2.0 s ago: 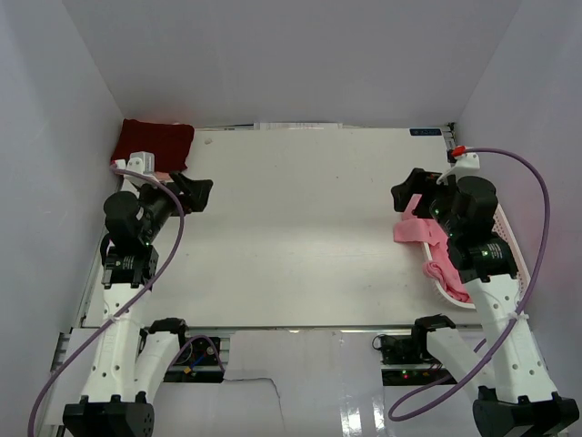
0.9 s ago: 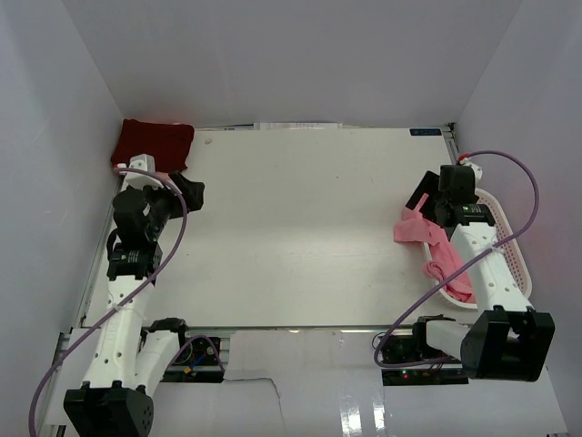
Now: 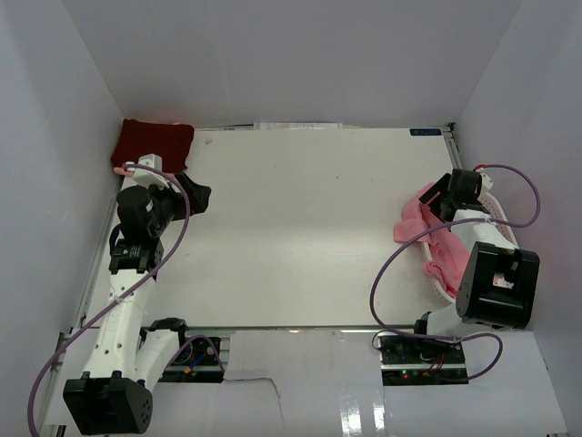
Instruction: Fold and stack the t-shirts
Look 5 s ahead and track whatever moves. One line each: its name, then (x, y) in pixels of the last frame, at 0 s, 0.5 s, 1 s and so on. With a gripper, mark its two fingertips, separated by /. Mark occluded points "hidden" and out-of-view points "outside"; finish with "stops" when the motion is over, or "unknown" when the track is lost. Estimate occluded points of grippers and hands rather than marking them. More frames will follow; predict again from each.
pink t-shirt: (439, 242) (438, 240) (435, 238) (433, 236) (432, 233) (434, 228) (426, 210) (415, 206) stops
white perforated basket: (475, 248) (473, 246) (469, 243) (468, 242) (466, 239) stops
robot's right gripper: (428, 199)/(446, 216) (430, 199)/(439, 207) (425, 197)/(440, 210) (424, 200)/(435, 209) (428, 196)/(428, 196) (440, 172)/(440, 172) (432, 128)/(432, 129) (336, 96)/(345, 91) (360, 167)/(386, 169) (398, 193)/(421, 200) (405, 198)/(414, 201)

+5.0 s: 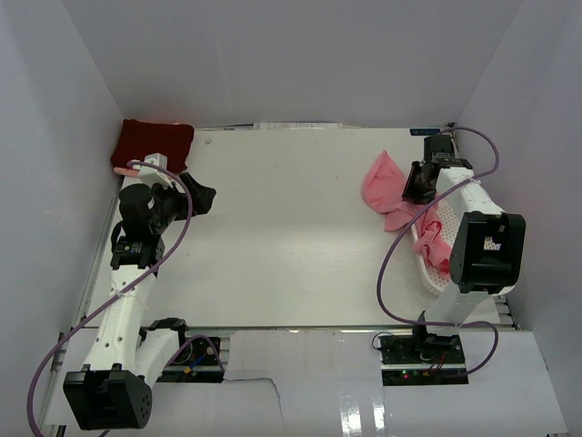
pink t-shirt: (411, 208) (411, 208) (411, 208) (409, 206) (405, 203) (329, 184) (285, 227) (246, 269) stops
white perforated basket: (464, 239) (464, 239) (464, 239) (458, 238) (449, 236) (421, 228) (415, 228) (415, 228) (415, 228) (420, 228) (420, 227)
robot's right gripper: (405, 198)/(413, 201) (405, 197)/(415, 200) (406, 195)/(416, 198) (409, 196)/(412, 197) (400, 186)/(400, 186) (327, 149)/(327, 149) (279, 158)/(279, 157) (284, 214)/(299, 208) (339, 241)/(362, 235) (367, 236)/(393, 229) (368, 235)/(385, 231)

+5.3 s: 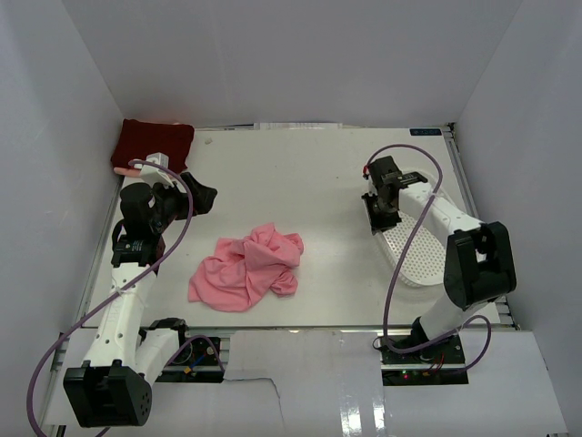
pink t-shirt: (246, 269) (246, 269) (246, 269) (246, 269) (246, 269) (246, 269) (250, 265) (255, 260) (266, 251) (291, 232) (291, 232)
white perforated basket: (420, 227) (425, 187) (441, 166) (449, 163) stops
robot's left gripper: (189, 194)/(215, 189) (190, 194)/(216, 190) (192, 196)/(218, 191) (193, 197)/(218, 192) (192, 195)/(218, 190) (201, 201)/(225, 195) (201, 212)/(224, 201) (196, 217)/(220, 204) (196, 218)/(221, 208) (211, 219)/(238, 217) (222, 220)/(247, 219)
robot's right gripper: (374, 231)/(379, 230) (377, 184)/(380, 183) (404, 156)/(408, 155) (404, 150)/(425, 150) (370, 147)/(391, 146) (315, 256)/(331, 249) (289, 266)/(304, 258) (279, 251)/(279, 250) (308, 205)/(308, 205) (311, 192)/(331, 190) (312, 195)/(332, 191)

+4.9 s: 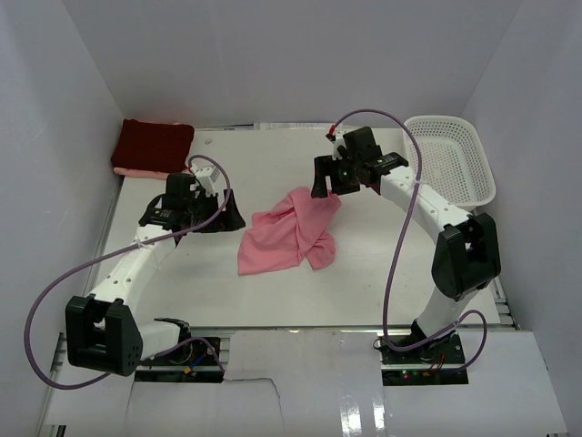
pink t-shirt: (291, 232) (291, 232) (291, 232) (291, 232) (291, 232) (292, 232) (293, 231) (289, 224) (285, 214) (225, 191) (238, 191)
robot's left gripper: (219, 225)/(245, 223) (227, 231)/(252, 228) (226, 258)/(249, 250) (230, 266)/(251, 255) (233, 272)/(253, 261) (241, 272)/(254, 263) (248, 270)/(248, 270) (244, 195)/(244, 195) (224, 168)/(224, 168) (200, 113)/(200, 113) (217, 102)/(217, 102)
robot's right gripper: (312, 195)/(332, 190) (311, 194)/(331, 189) (310, 198)/(330, 193) (311, 198)/(331, 193) (312, 200)/(332, 195) (312, 202)/(333, 197) (314, 201)/(334, 196) (318, 207)/(339, 202) (311, 201)/(329, 193) (296, 197)/(309, 181) (279, 193)/(293, 173)

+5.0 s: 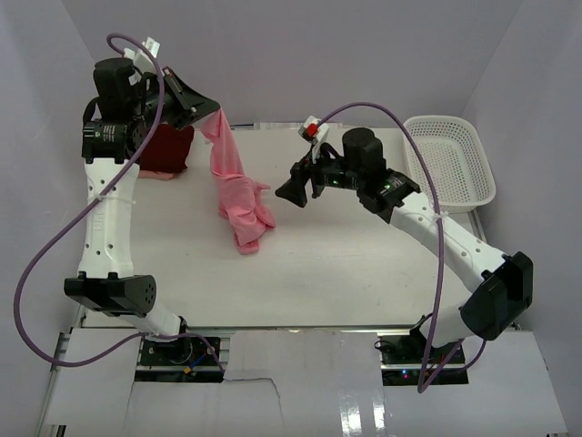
pink t-shirt: (239, 191) (239, 192) (243, 187) (272, 156) (314, 136) (320, 155) (304, 146) (299, 147) (298, 147) (300, 147) (304, 149)
robot's left gripper: (218, 104)/(218, 104) (223, 106)/(223, 106) (230, 113)/(234, 108) (209, 136)/(225, 120) (255, 210)/(268, 203) (279, 224)/(291, 222) (272, 200)/(292, 216) (296, 222)/(321, 241) (278, 207)/(306, 218) (288, 204)/(305, 210) (295, 190)/(295, 190)
robot's right gripper: (275, 192)/(289, 171) (229, 169)/(243, 149) (216, 139)/(216, 138) (272, 80)/(273, 79) (325, 41)/(326, 41) (314, 53)/(315, 52) (300, 65)/(301, 64) (298, 66)/(299, 65) (297, 66)/(298, 65) (299, 64)/(301, 63) (305, 65)/(306, 65)

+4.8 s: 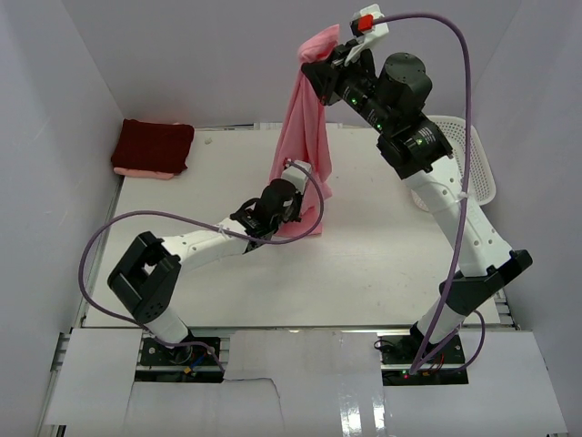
pink t-shirt: (303, 146) (305, 154) (301, 159) (315, 174) (347, 219) (331, 295) (324, 317) (314, 280) (303, 258) stops
robot's left gripper: (298, 199)/(301, 200) (293, 191)/(293, 191) (246, 151)/(246, 151) (241, 164)/(241, 164) (172, 175)/(172, 175) (246, 192)/(246, 192) (279, 223)/(279, 223) (258, 199)/(258, 199) (240, 177)/(240, 177) (238, 191)/(238, 191) (238, 192)/(238, 192)
robot's right gripper: (304, 64)/(305, 63) (310, 68)/(311, 67) (364, 65)/(365, 65) (397, 94)/(397, 94) (486, 152)/(487, 151) (410, 179)/(411, 179) (371, 217)/(372, 217) (348, 166)/(365, 170) (348, 163)/(373, 165) (347, 226)/(357, 226) (362, 255)/(363, 255)

